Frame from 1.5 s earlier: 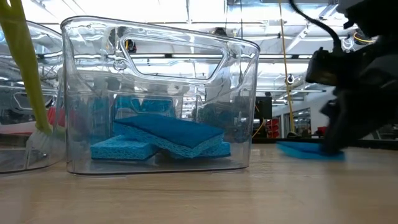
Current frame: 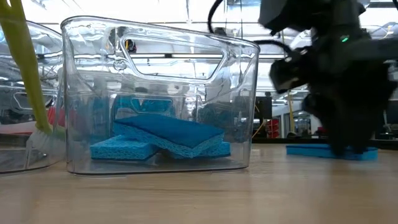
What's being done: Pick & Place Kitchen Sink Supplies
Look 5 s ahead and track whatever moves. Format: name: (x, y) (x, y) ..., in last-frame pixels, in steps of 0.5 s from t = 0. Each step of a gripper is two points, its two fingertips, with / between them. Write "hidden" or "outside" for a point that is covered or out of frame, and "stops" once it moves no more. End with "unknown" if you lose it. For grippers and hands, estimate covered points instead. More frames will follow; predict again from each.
blue sponge: (332, 152) (319, 151) (306, 151) (297, 150) (289, 150) (267, 147) (229, 94) (189, 29) (176, 47) (167, 83) (157, 117)
robot's right gripper: (353, 148)/(339, 152) outside (327, 150)/(330, 144) (336, 173)/(335, 165) (304, 167)/(296, 161) (284, 164)/(281, 160) (236, 105)/(238, 106) (193, 34)/(194, 38) (174, 50)/(176, 61) (173, 39)/(177, 64) (181, 6)/(176, 49)

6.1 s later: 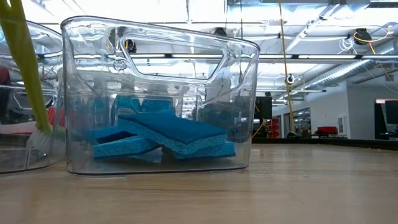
robot's right gripper: outside outside outside outside outside outside outside outside outside/(384, 14) outside/(384, 21) outside/(385, 22)

